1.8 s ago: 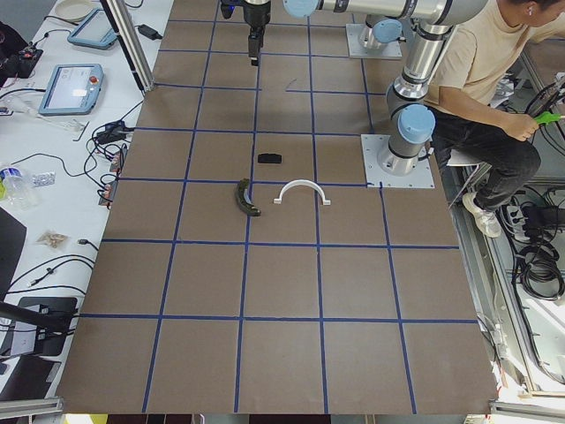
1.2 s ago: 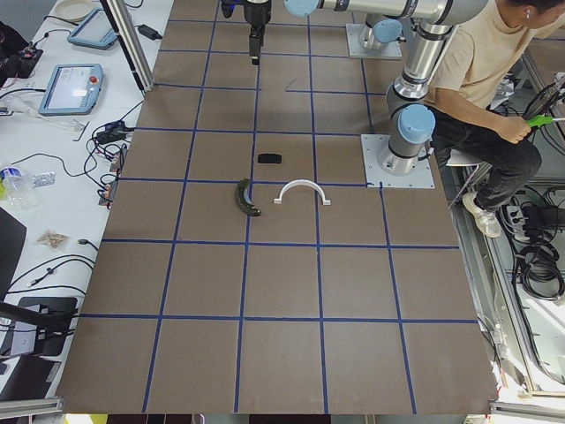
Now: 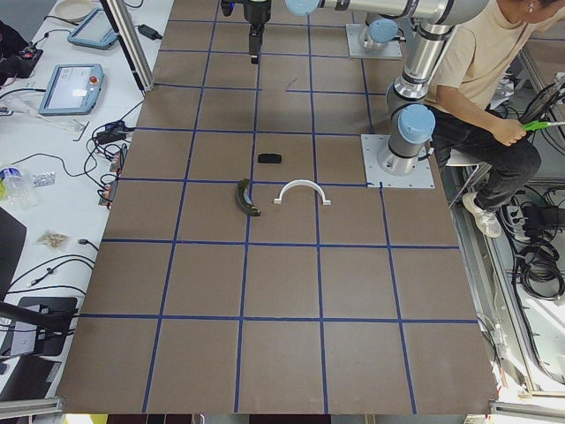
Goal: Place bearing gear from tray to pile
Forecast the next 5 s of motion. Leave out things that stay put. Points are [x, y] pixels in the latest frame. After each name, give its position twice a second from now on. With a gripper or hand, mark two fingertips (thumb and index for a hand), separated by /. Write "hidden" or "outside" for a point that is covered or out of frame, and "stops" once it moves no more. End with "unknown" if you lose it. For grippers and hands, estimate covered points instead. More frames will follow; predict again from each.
green-handled reacher tool: [542, 125] [544, 122] [550, 124] [557, 127] [563, 129] hidden hidden hidden hidden hidden hidden
hand on the left: [523, 126]/[525, 133] [527, 122]/[530, 129] [539, 124]/[542, 131] [552, 126]/[554, 133] [562, 128]/[563, 135] outside outside outside outside outside outside

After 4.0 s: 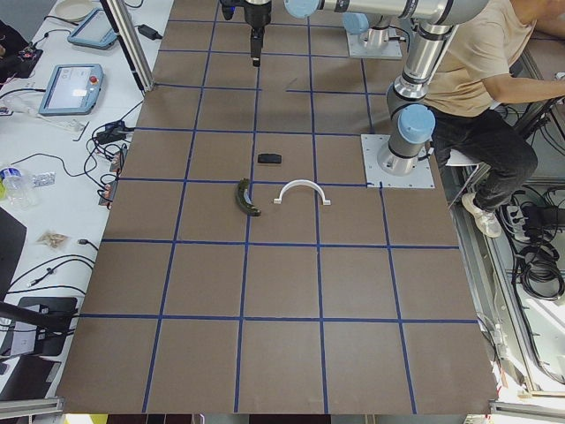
green-handled reacher tool: hidden hidden hidden [552, 111] hidden hidden hidden [559, 101] [557, 97] [554, 96] [552, 101]
hand on the left: outside outside outside [542, 105]/[543, 116] [550, 104]/[550, 115] [558, 103]/[558, 114] [562, 102]/[563, 112] [553, 98]/[556, 107] [546, 95]/[550, 104] [541, 93]/[545, 103] [538, 97]/[542, 107]
robot's left gripper: [257, 67]/[259, 50] [257, 67]/[259, 50] [257, 67]/[259, 50] [257, 67]/[259, 50] [257, 67]/[259, 50] [257, 67]/[259, 50] [257, 67]/[259, 50] [256, 67]/[259, 50] [255, 72]/[258, 55] [254, 84]/[257, 67] [261, 99]/[263, 82]
robot's right gripper: outside outside outside outside outside [250, 7]/[250, 5] [252, 38]/[253, 35] [262, 68]/[263, 65] [274, 94]/[276, 91] [276, 103]/[278, 97] [263, 78]/[267, 67]

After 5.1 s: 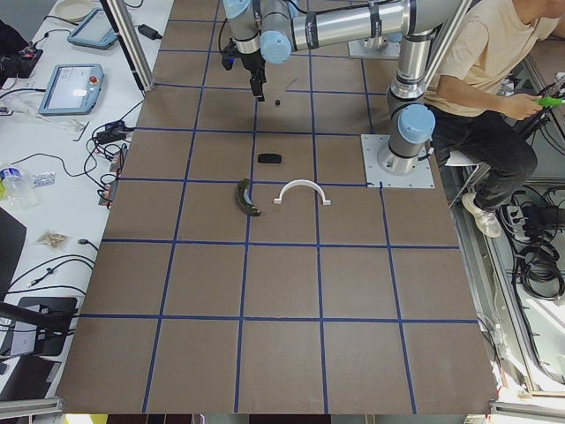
small black bearing gear: [277, 102] [277, 102] [277, 102] [277, 102] [277, 102] [277, 104] [275, 124] [273, 145] [273, 162] [280, 170] [283, 173]
green-handled reacher tool: [552, 102] [554, 107] [555, 112] [555, 115] [553, 115] [551, 116] hidden hidden hidden hidden hidden
hand on the left: [538, 98]/[541, 108] [540, 102]/[543, 112] [542, 106]/[545, 116] [541, 108]/[544, 118] [539, 109]/[540, 119] [536, 110]/[537, 119] outside outside outside outside outside
robot's left gripper: [262, 102]/[264, 85] [267, 100]/[267, 86] [275, 104]/[274, 90] [276, 111]/[275, 97] [277, 111]/[276, 101] [276, 108]/[275, 104] [267, 114]/[267, 109] [264, 144]/[265, 139] [279, 171]/[280, 165] [286, 176]/[287, 169] [285, 176]/[285, 170]
robot's right gripper: [261, 71]/[265, 60] [258, 31]/[259, 22] [266, 6]/outside outside outside outside outside outside outside outside outside

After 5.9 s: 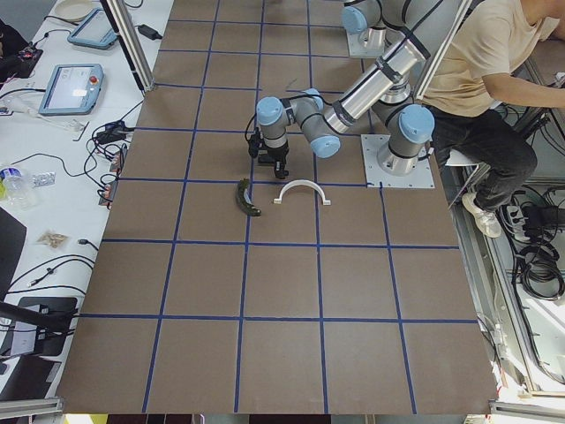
small black bearing gear: hidden hidden hidden hidden [255, 60] [263, 76] [268, 88] [272, 98] stops
robot's left gripper: [280, 180]/[282, 161] [273, 159]/[275, 140] [271, 120]/[273, 102] [270, 75]/[273, 58] [278, 64]/[282, 48] [277, 63]/[282, 47] [271, 63]/[273, 47] [270, 64]/[272, 48] [270, 68]/[272, 51] [266, 82]/[268, 66] [271, 99]/[272, 84]
robot's right gripper: outside outside [249, 8]/[246, 6] [246, 33]/[243, 32] [255, 61]/[253, 59] [265, 80]/[262, 78] [272, 93]/[269, 91] [275, 101]/[270, 97] [266, 81]/[257, 71] [262, 38]/[259, 29] [276, 8]/outside

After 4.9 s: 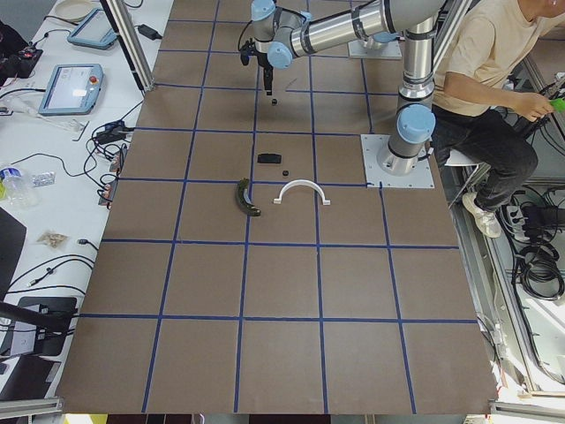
small black bearing gear: [274, 102] [274, 102] [274, 102] [274, 102] [269, 103] [265, 105] [264, 122] [267, 147] [272, 163] [275, 172] [275, 172]
green-handled reacher tool: [559, 104] [558, 102] [558, 104] [560, 107] [553, 120] [546, 134] [510, 169] [471, 197] [470, 183] [468, 175] [468, 174]
hand on the left: [549, 100]/[553, 110] [547, 98]/[551, 108] [549, 99]/[553, 109] [553, 101]/[556, 111] [537, 108]/[539, 119] [521, 115]/[522, 126] [493, 114]/[491, 127] [476, 113]/[468, 128] [491, 125]/[478, 138] [499, 132]/[484, 143] [500, 132]/[486, 143]
hand on the right: outside outside outside [551, 41]/[550, 49] [524, 77]/[524, 84] [497, 113]/[498, 121] [479, 133]/[479, 144] [472, 140]/[473, 155] [472, 151]/[473, 166] [472, 157]/[472, 171] [472, 156]/[472, 169]
robot's left gripper: [270, 98]/[271, 83] [273, 104]/[274, 91] [273, 105]/[274, 91] [274, 107]/[275, 94] [274, 106]/[274, 100] [266, 105]/[266, 101] [263, 122]/[264, 118] [269, 156]/[270, 151] [273, 173]/[274, 168] [274, 175]/[275, 170] [271, 175]/[274, 158]
robot's right gripper: [275, 11]/[273, 1] outside stops

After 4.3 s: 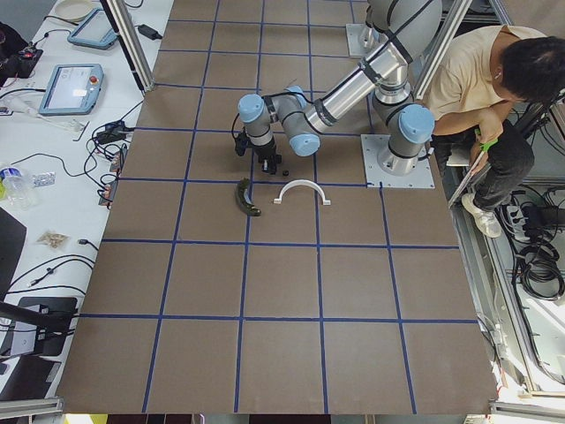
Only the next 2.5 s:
robot's left gripper: [274, 174]/[274, 169] [273, 178]/[275, 165] [271, 163]/[273, 144] [272, 100]/[275, 82] [269, 73]/[271, 56] [256, 66]/[260, 50]

